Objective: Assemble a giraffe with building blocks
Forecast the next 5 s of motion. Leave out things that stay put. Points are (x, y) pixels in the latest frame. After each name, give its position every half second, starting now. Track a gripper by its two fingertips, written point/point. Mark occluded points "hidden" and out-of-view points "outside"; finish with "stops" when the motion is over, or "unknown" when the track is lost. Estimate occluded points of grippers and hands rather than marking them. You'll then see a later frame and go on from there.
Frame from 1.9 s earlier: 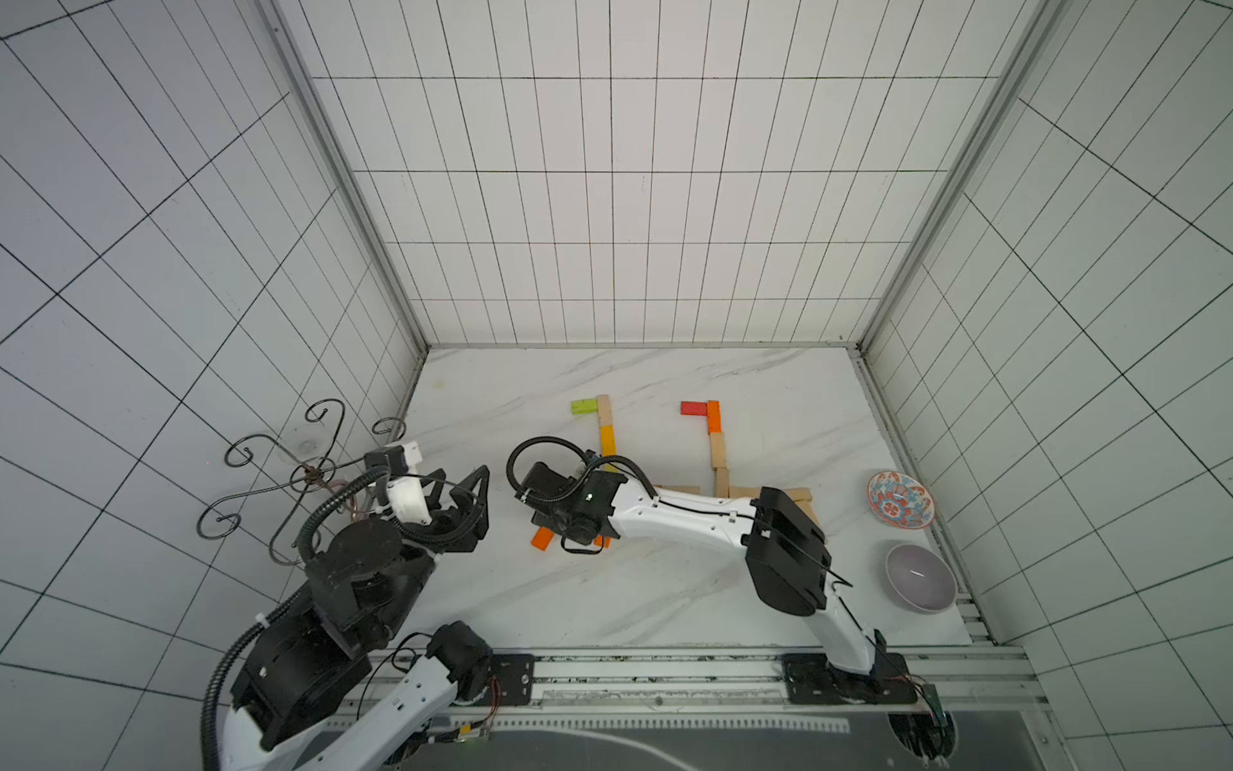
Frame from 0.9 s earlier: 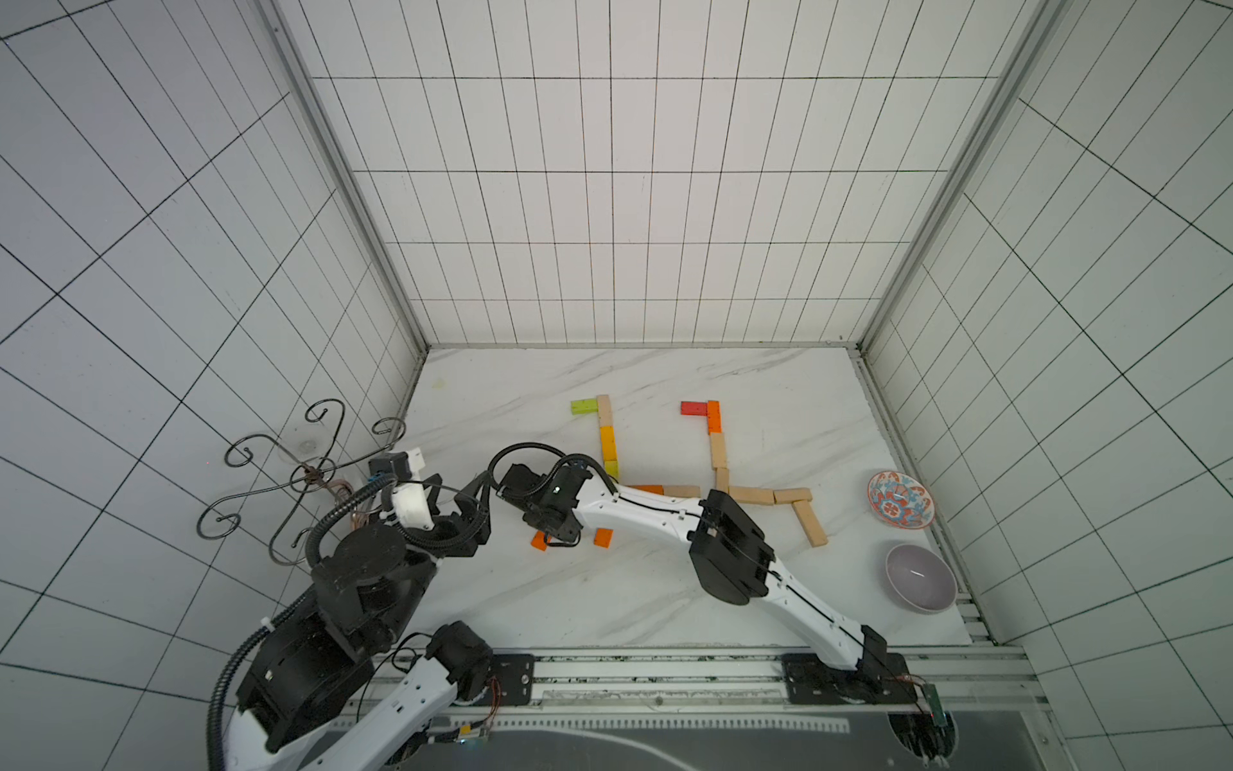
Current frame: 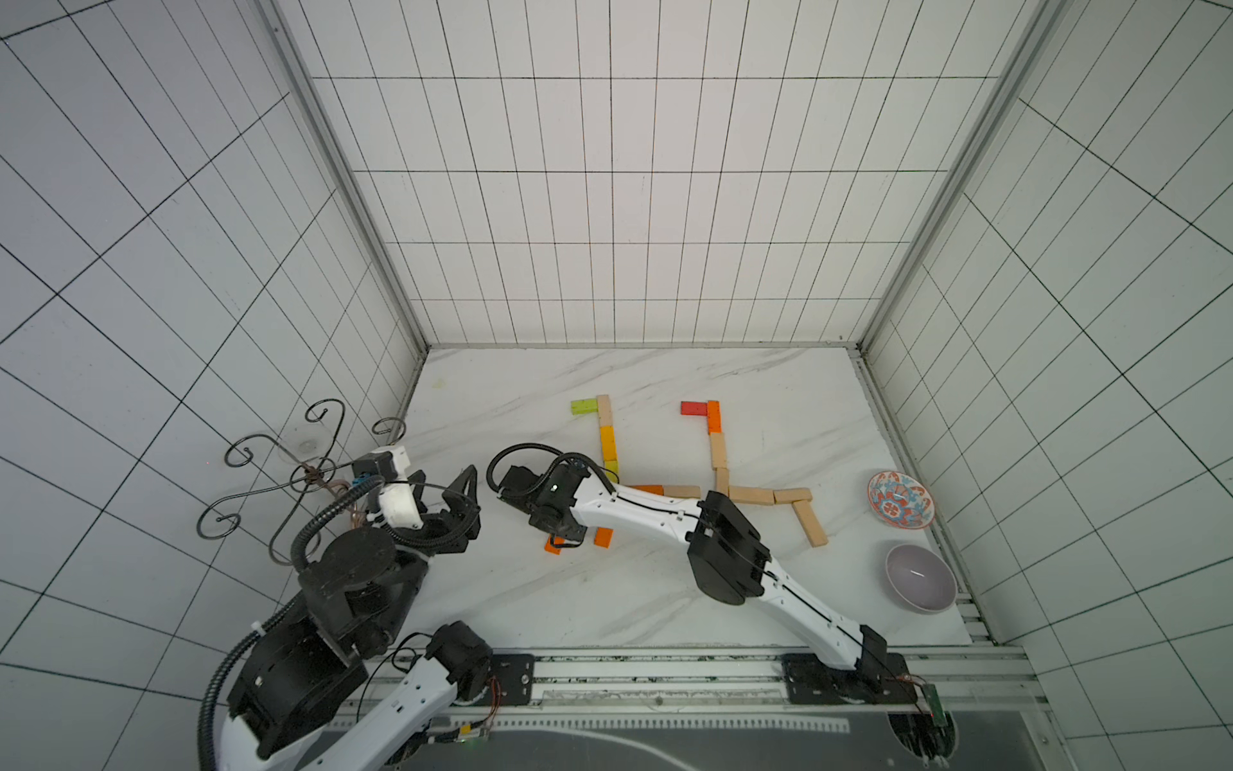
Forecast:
orange rectangular block: (561, 532) (549, 505) (584, 482) (654, 522) (687, 541) (691, 545) (695, 544) (696, 537) (695, 529) stops
robot's left gripper: (427, 473)/(475, 468) (429, 472)/(476, 467) (435, 467)/(480, 461) (500, 474)/(539, 472) (552, 490)/(588, 492) stops
robot's right gripper: (558, 517)/(571, 521) (545, 488)/(558, 491) (578, 465)/(593, 466) (653, 513)/(667, 512) (679, 530)/(692, 529) (684, 532)/(699, 532) (686, 534)/(702, 533) (690, 527)/(703, 527) (688, 519)/(701, 519) stops

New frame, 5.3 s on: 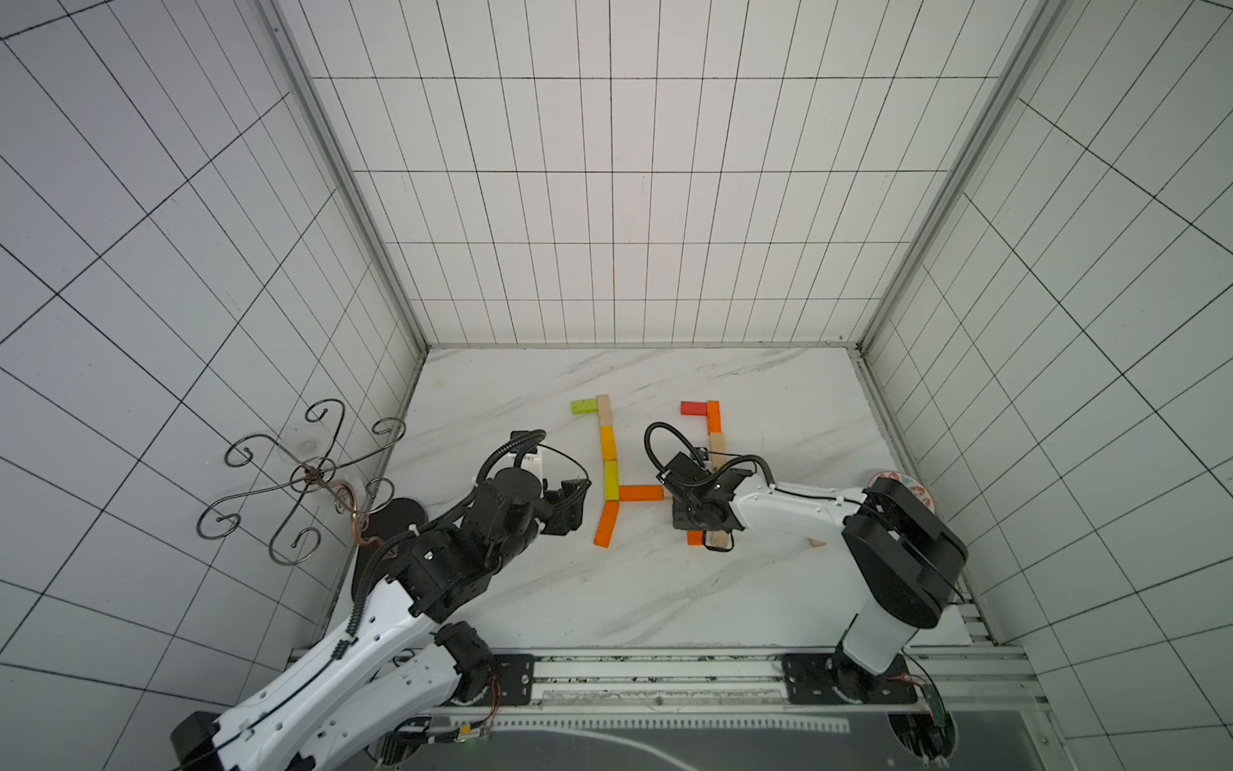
robot's left gripper: (548, 483)/(585, 484) (548, 483)/(585, 484) (547, 483)/(585, 484) (546, 483)/(583, 484) (545, 484)/(582, 485) (544, 484)/(582, 485) (544, 484)/(582, 485) (539, 477)/(577, 477) (498, 416)/(536, 406) (441, 457)/(488, 433) (415, 484)/(460, 457)
robot's right gripper: (687, 513)/(701, 514) (684, 516)/(706, 516) (687, 518)/(709, 518) (688, 519)/(703, 519) (686, 518)/(703, 519) (682, 513)/(700, 514) (681, 515)/(702, 516) (685, 475)/(710, 476) (791, 417)/(817, 422) (837, 441)/(873, 453) (814, 444)/(851, 453)

